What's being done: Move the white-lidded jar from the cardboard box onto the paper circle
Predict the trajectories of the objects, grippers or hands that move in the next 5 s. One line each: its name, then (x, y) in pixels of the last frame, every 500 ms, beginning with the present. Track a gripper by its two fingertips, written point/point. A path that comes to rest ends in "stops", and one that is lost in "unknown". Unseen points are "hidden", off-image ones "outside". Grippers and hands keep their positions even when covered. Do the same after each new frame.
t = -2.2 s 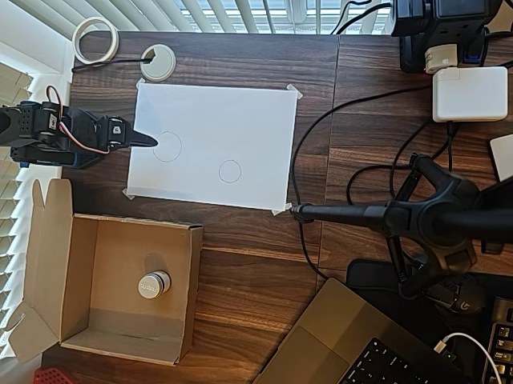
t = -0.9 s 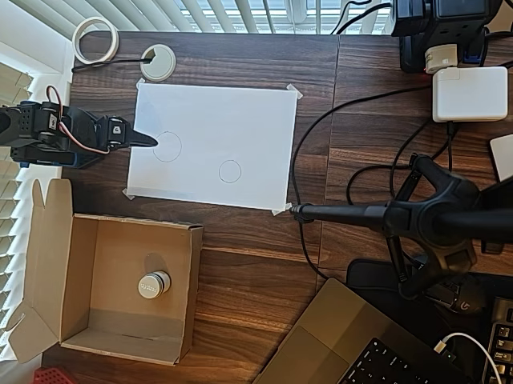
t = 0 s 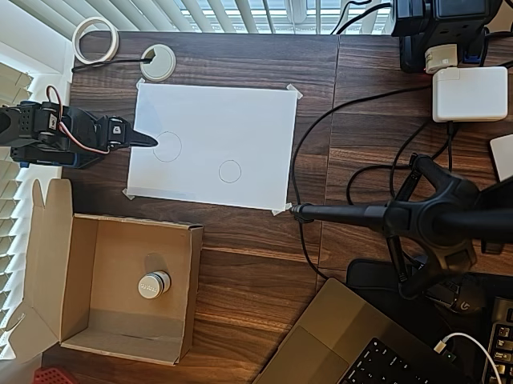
black robot gripper: (158, 143)/(155, 145) (158, 143)/(155, 145) (170, 138)/(158, 144) (162, 128)/(156, 150) (153, 194)/(141, 210) (155, 231)/(137, 248) (165, 247)/(141, 272) (175, 264)/(145, 295) (176, 270)/(146, 299) (174, 273)/(146, 299) (173, 276)/(146, 299)

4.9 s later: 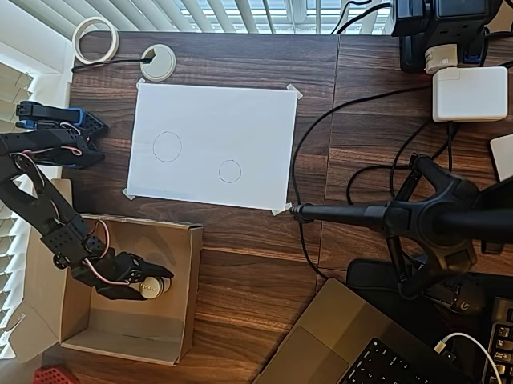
small white-lidded jar: (155, 286) (150, 284) (146, 282) (147, 282) (146, 282) (146, 282) (139, 280) stops
black robot gripper: (173, 276)/(147, 298) (172, 276)/(145, 301) (171, 277)/(143, 303) (163, 273)/(133, 302) (162, 273)/(134, 299) (161, 273)/(135, 297) (154, 282)/(135, 298) (160, 280)/(133, 303) (158, 282)/(124, 312) (155, 279)/(123, 307) (155, 272)/(125, 298)

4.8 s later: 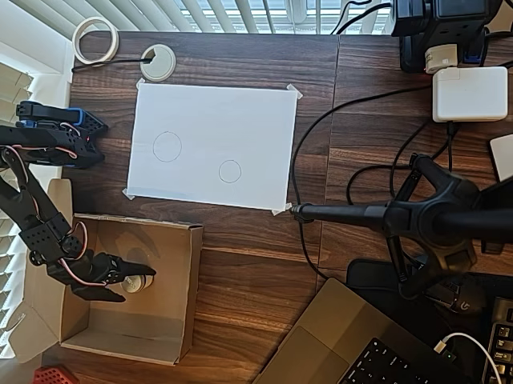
small white-lidded jar: (137, 280) (137, 280) (137, 280) (137, 280) (136, 281) (140, 283) (144, 288) (192, 200) (214, 169) (220, 170) (223, 172)
black robot gripper: (155, 273)/(125, 300) (155, 270)/(126, 295) (153, 269)/(125, 293) (152, 270)/(125, 291) (149, 273)/(125, 291) (153, 276)/(128, 293) (159, 279)/(131, 300) (202, 187)/(187, 216) (223, 156)/(213, 185) (229, 157)/(220, 185) (231, 160)/(223, 187)

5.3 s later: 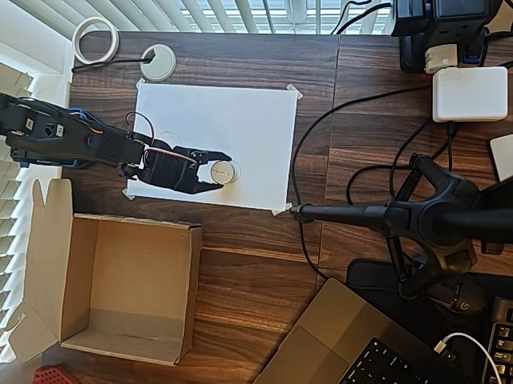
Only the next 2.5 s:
black robot gripper: (232, 159)/(224, 186) (233, 157)/(225, 184) (237, 155)/(229, 185) (223, 152)/(216, 178) (185, 147)/(180, 159) (154, 143)/(151, 145)

